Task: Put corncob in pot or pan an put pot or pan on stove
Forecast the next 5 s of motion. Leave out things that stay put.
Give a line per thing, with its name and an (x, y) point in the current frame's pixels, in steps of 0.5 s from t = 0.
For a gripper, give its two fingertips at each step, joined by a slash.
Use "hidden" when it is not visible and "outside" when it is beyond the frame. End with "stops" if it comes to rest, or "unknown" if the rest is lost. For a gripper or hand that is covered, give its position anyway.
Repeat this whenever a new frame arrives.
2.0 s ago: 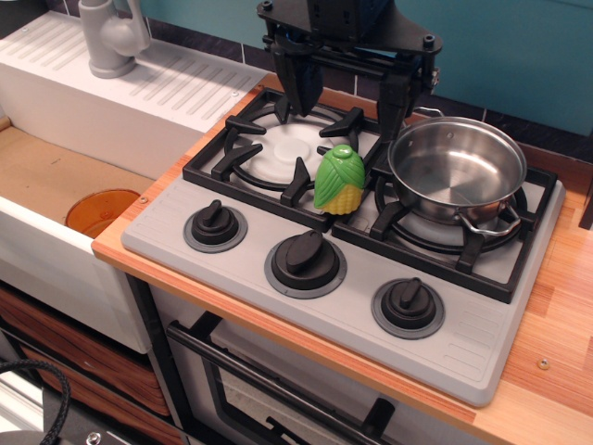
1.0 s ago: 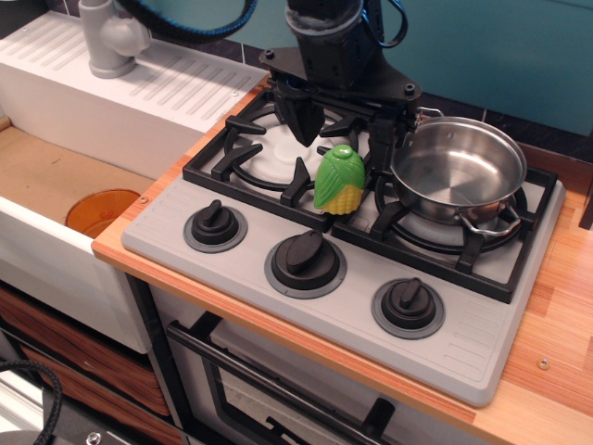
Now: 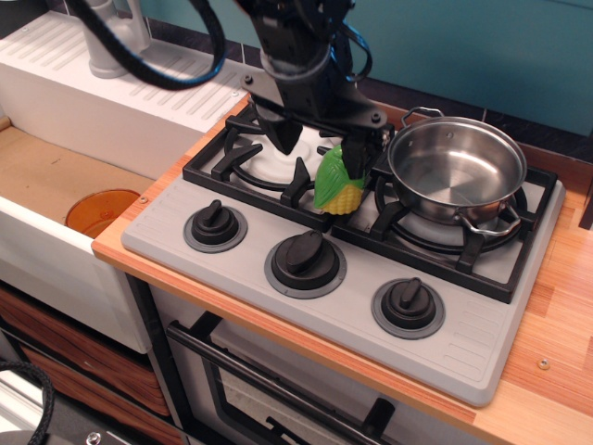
green and yellow toy corncob: (339, 180) (339, 180) (341, 176) (335, 173) (335, 122) (390, 110) (448, 123) (460, 147) (454, 174) stops
black robot gripper: (286, 154)/(356, 179) (296, 175)/(364, 199) (309, 197)/(371, 218) (305, 198)/(358, 216) (298, 147)/(360, 164) (351, 140)/(420, 155) (405, 153)/(474, 168) (424, 160)/(497, 176) (425, 157)/(510, 176) (421, 119)/(508, 141) (419, 96)/(508, 121)

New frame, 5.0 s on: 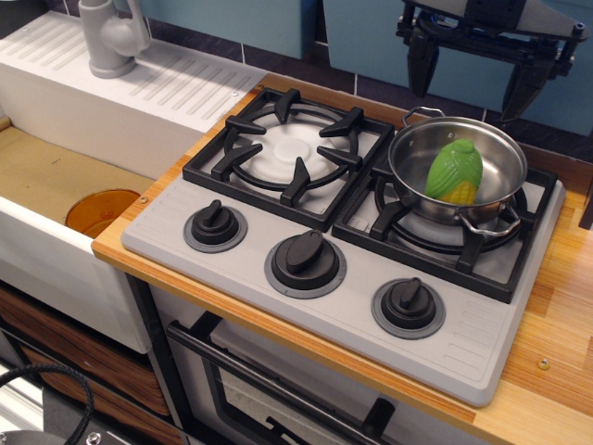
green and yellow toy corncob: (454, 174) (454, 174) (454, 174) (457, 176) (472, 184) (491, 182) (499, 181) (487, 165) (447, 110) (363, 92) (311, 111)
steel pot with two handles: (457, 172) (457, 172) (457, 172) (457, 172) (460, 174) (465, 176) (477, 176) (454, 155) (415, 100) (339, 83) (296, 101)
black robot gripper: (419, 96)/(508, 121) (379, 68)/(456, 96) (358, 78)/(429, 108) (344, 123)/(413, 152) (347, 162)/(417, 189) (374, 172)/(411, 187) (395, 170)/(416, 179) (386, 129)/(408, 136) (347, 73)/(366, 79) (276, 64)/(292, 70) (238, 92)/(249, 96)

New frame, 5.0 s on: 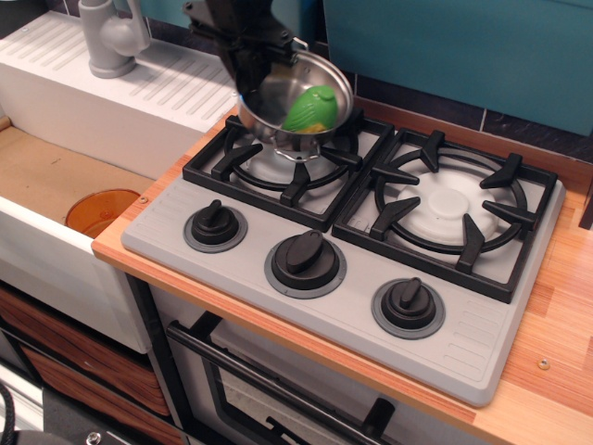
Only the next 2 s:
green and yellow toy corncob: (311, 111) (303, 106) stops
steel pot with two handles: (296, 101) (284, 104) stops
black robot gripper: (238, 92)/(249, 96) (229, 85)/(258, 96) (224, 53)/(282, 71) (245, 48)/(303, 67) (271, 59)/(331, 76)

